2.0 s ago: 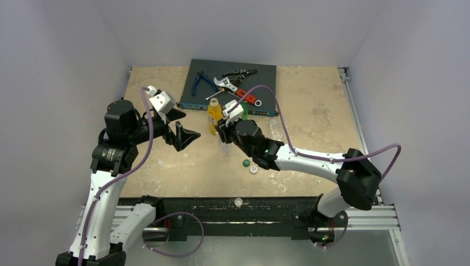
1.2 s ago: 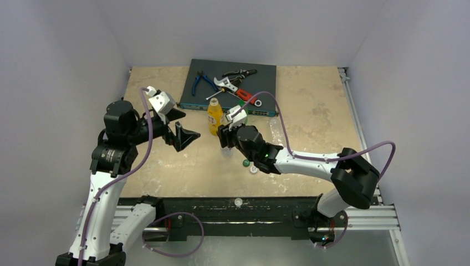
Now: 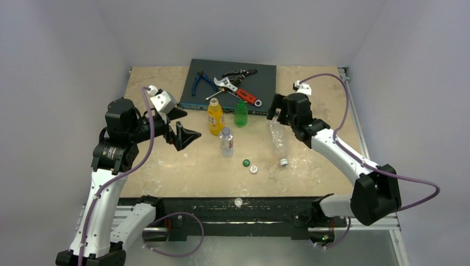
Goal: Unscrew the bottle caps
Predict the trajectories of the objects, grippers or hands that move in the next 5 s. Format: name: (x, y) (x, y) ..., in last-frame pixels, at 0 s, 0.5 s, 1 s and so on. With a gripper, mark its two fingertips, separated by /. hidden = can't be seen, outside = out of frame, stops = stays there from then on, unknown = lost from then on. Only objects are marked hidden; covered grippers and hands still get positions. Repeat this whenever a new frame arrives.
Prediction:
large clear plastic bottle: (279, 141) (279, 141) (279, 141) (275, 124) (270, 106) (231, 110) (197, 114) (190, 123) (185, 132) (183, 129) (187, 113)
blue and white bottle cap: (283, 162) (283, 162) (283, 162) (280, 149) (276, 136) (247, 137) (220, 139) (214, 146) (210, 154) (211, 149) (208, 114)
robot's left gripper: (187, 113)/(201, 133) (188, 114)/(201, 134) (189, 114)/(202, 135) (188, 114)/(201, 136) (188, 108)/(196, 138) (186, 116)/(189, 130) (185, 116)/(184, 123) (186, 118)/(184, 125) (189, 114)/(186, 123) (185, 113)/(184, 120) (181, 100)/(188, 114)
robot's right gripper: (269, 111)/(289, 116) (270, 138)/(288, 143) (268, 144)/(286, 149) (267, 144)/(283, 149) (262, 114)/(279, 117) (225, 110)/(239, 106) (193, 124)/(207, 118) (185, 135)/(199, 128) (183, 145)/(197, 137) (181, 134)/(199, 123) (201, 87)/(223, 79)

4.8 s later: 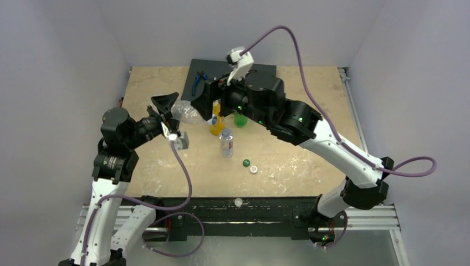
blue and white bottle cap: (212, 120) (199, 99) (195, 82) hidden hidden hidden hidden hidden hidden hidden hidden
robot's left gripper: (179, 95)/(183, 108) (186, 112)/(194, 125) (190, 112)/(198, 122) (190, 113)/(198, 124) (189, 106)/(203, 126) (195, 109)/(202, 119) (193, 109)/(201, 120) (191, 105)/(199, 116) stops
robot's right gripper: (191, 102)/(214, 92) (194, 82)/(216, 74) (187, 85)/(205, 79) (186, 85)/(194, 82) (186, 92)/(193, 89) (185, 94)/(192, 91) (181, 82)/(192, 79) (181, 81)/(194, 77) (180, 86)/(192, 82) stops

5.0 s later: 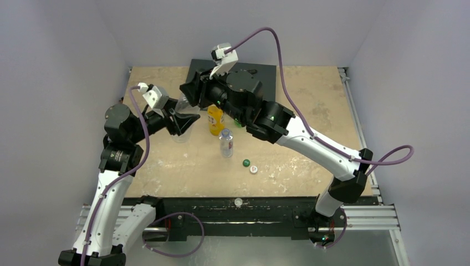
large clear plastic bottle: (185, 116) (185, 115) (185, 116) (186, 117) (189, 124) (187, 126) (182, 113) (180, 109) (183, 111) (189, 119) (188, 121)
blue and white bottle cap: hidden hidden hidden hidden hidden (199, 104) hidden (189, 79) (192, 80) (195, 86) (196, 86)
robot's left gripper: (191, 104)/(199, 113) (190, 104)/(199, 114) (190, 104)/(199, 114) (191, 104)/(199, 113) (202, 114)/(204, 127) (201, 117)/(203, 131) (188, 100)/(196, 110) (186, 97)/(195, 106) (189, 99)/(197, 108) (201, 107)/(203, 118) (199, 108)/(203, 118)
robot's right gripper: (181, 85)/(191, 82) (183, 82)/(191, 79) (183, 83)/(190, 81) (183, 83)/(190, 81) (189, 100)/(193, 93) (184, 109)/(191, 86) (187, 82)/(205, 75) (183, 80)/(194, 77) (184, 83)/(190, 80) (187, 93)/(189, 86) (189, 85)/(200, 72)

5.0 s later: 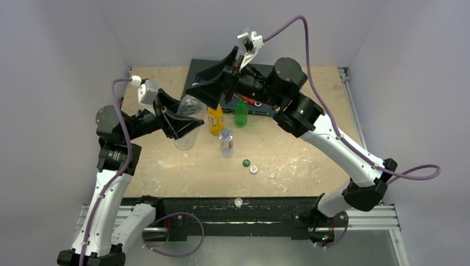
large clear plastic bottle: (189, 121) (180, 111) (179, 111) (182, 113) (186, 127) (185, 120) (180, 112) (181, 114) (187, 123) (188, 126) (183, 115)
blue and white bottle cap: (196, 86) (188, 79) (187, 79) (189, 81) (195, 96) hidden (188, 81) (187, 82) (193, 92) (197, 96) hidden
robot's left gripper: (200, 109)/(203, 119) (185, 99)/(193, 107) (184, 100)/(193, 108) (189, 102)/(196, 110) (200, 116)/(202, 128) (193, 108)/(199, 117) (186, 101)/(194, 109) (187, 101)/(195, 110) (198, 111)/(202, 121) (200, 115)/(203, 126) (190, 104)/(197, 113)
robot's right gripper: (187, 88)/(196, 74) (183, 83)/(199, 77) (185, 81)/(190, 79) (185, 83)/(190, 80) (190, 102)/(192, 96) (184, 85)/(201, 72) (176, 85)/(193, 77) (180, 82)/(187, 79) (188, 95)/(192, 89) (187, 97)/(200, 79) (184, 83)/(201, 75)

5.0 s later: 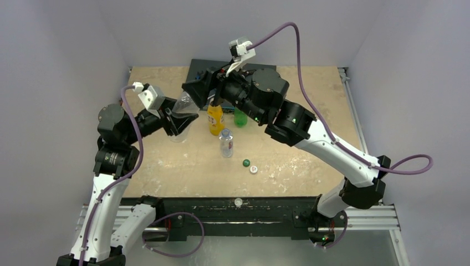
large clear plastic bottle: (183, 114) (181, 110) (181, 109) (181, 109) (184, 115) (187, 120) (182, 115) (179, 111) (180, 110) (184, 119) (189, 132)
blue and white bottle cap: hidden (190, 80) (188, 79) (190, 80) (194, 86) (197, 92) (192, 90) hidden (189, 81) (194, 86) (202, 91)
robot's left gripper: (190, 103)/(197, 113) (187, 99)/(195, 107) (186, 98)/(194, 107) (187, 98)/(195, 107) (194, 105)/(200, 115) (200, 113)/(203, 124) (187, 102)/(195, 112) (186, 99)/(193, 109) (185, 99)/(193, 108) (197, 109)/(201, 120) (202, 122)/(204, 133)
robot's right gripper: (184, 84)/(201, 75) (184, 83)/(196, 78) (183, 82)/(191, 78) (181, 84)/(188, 81) (187, 91)/(193, 85) (190, 94)/(198, 79) (180, 80)/(199, 70) (181, 84)/(195, 77) (182, 84)/(188, 81) (190, 95)/(194, 89) (197, 94)/(200, 87)

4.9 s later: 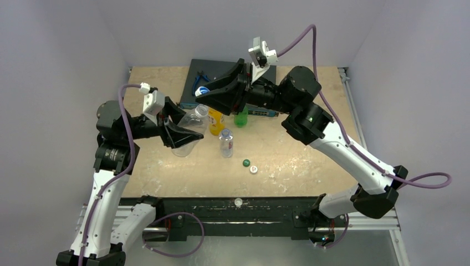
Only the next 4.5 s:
large clear plastic bottle: (189, 132) (189, 133) (189, 134) (189, 133) (190, 131) (190, 128) (189, 128) (192, 126) (233, 123) (251, 126)
blue and white bottle cap: (202, 91) hidden hidden (268, 155) stops
robot's left gripper: (202, 122)/(203, 133) (202, 124)/(203, 135) (201, 124)/(202, 136) (201, 124)/(203, 135) (201, 121)/(203, 133) (200, 118)/(203, 129) (201, 118)/(203, 130) (200, 115)/(205, 139) (189, 106)/(204, 118) (176, 108)/(195, 118)
robot's right gripper: (197, 96)/(198, 89) (246, 92)/(251, 90) (268, 153)/(274, 154) (263, 154)/(272, 156) (255, 133)/(270, 135) (223, 108)/(236, 91) (191, 120)/(201, 102) (194, 112)/(199, 104) (241, 100)/(249, 95) (250, 112)/(258, 109)

